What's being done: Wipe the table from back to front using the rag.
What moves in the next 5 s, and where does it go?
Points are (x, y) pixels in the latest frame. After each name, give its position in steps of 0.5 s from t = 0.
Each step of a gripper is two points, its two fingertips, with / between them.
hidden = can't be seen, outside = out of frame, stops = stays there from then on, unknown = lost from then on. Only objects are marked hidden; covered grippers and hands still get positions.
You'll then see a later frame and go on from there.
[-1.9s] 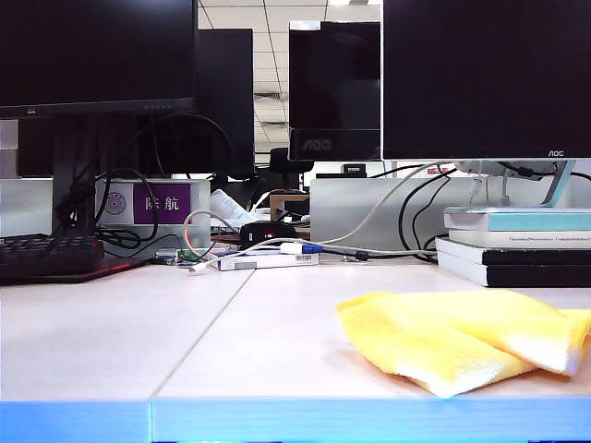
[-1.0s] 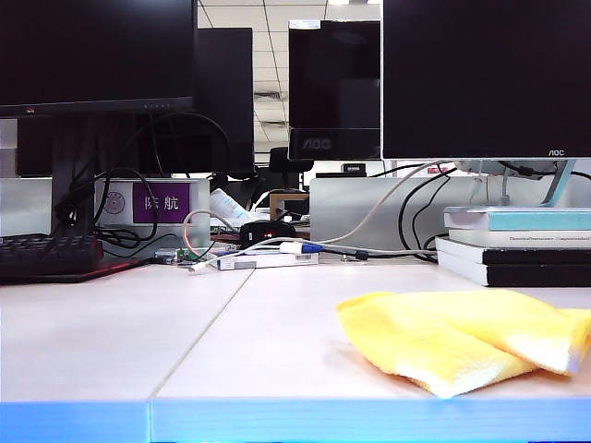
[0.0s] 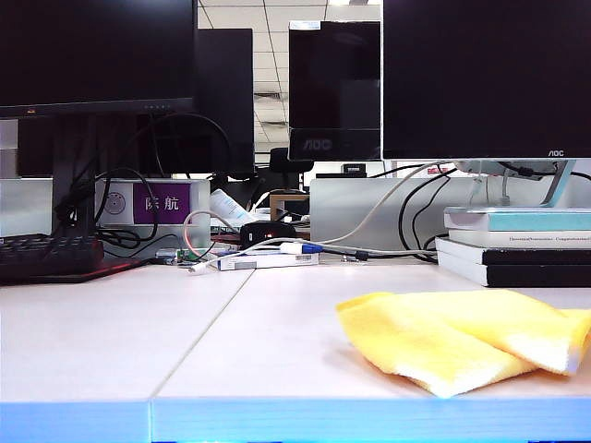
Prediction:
yellow rag: (464, 338) (464, 338) (464, 338) (466, 337) (469, 336) (451, 343) (437, 339) (426, 325) (445, 309) (449, 297) (412, 289)
robot's right gripper: outside outside (436, 211)/(492, 215) (414, 308)/(471, 305) (453, 340)/(459, 339) (435, 340)/(441, 340) (419, 346)/(425, 345) (389, 329)/(394, 329) (415, 313)/(420, 313) (419, 303)/(423, 303) (383, 293)/(387, 293)

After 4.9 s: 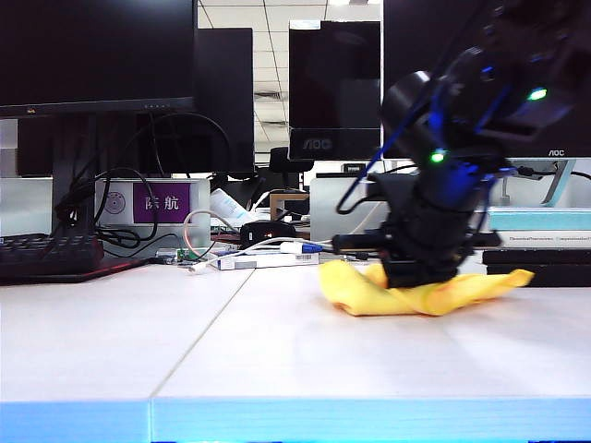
yellow rag: (416, 290) (397, 283) (382, 277) (393, 270) (396, 265) (393, 261) (387, 258) (382, 256) (379, 256) (372, 258) (362, 259)
robot's right gripper: (388, 295)/(392, 295) (363, 281)/(366, 281) (358, 281)/(361, 281) (366, 274)/(369, 274) (371, 269)/(374, 269) (368, 268)/(371, 267) (361, 263)/(364, 263) (358, 260)/(360, 260) (352, 262)/(365, 261) (330, 263)/(362, 255) (326, 265)/(358, 254)

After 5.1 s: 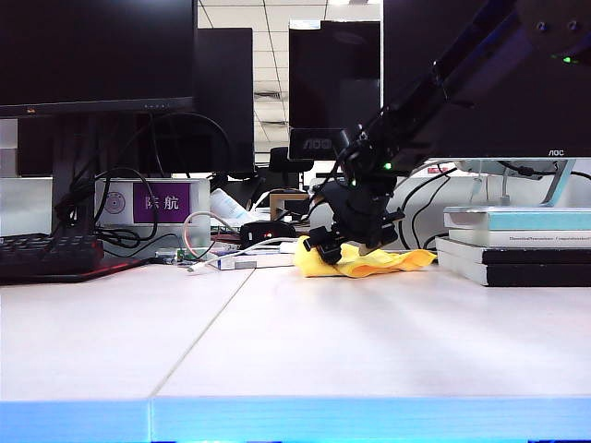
yellow rag: (360, 258) (361, 256) (352, 253) (348, 260) stops
robot's left gripper: outside outside outside outside outside outside outside outside (53, 79)/(53, 79) (70, 145)/(70, 145) outside
robot's right gripper: (325, 264)/(357, 254) (334, 247)/(352, 241) (323, 221)/(339, 216) (310, 212)/(330, 210) (329, 122)/(332, 122) outside outside outside (442, 88)/(446, 89) (494, 192)/(498, 192) (495, 195)/(499, 195)

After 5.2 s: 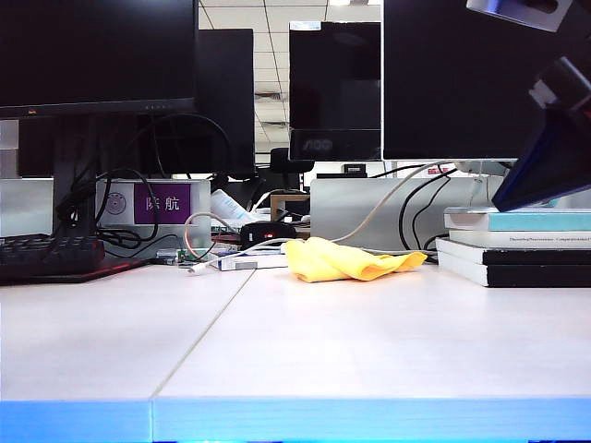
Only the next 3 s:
robot's right gripper: (496, 196)/(500, 195) (496, 196)/(500, 195) (537, 195)/(541, 194) outside outside outside outside

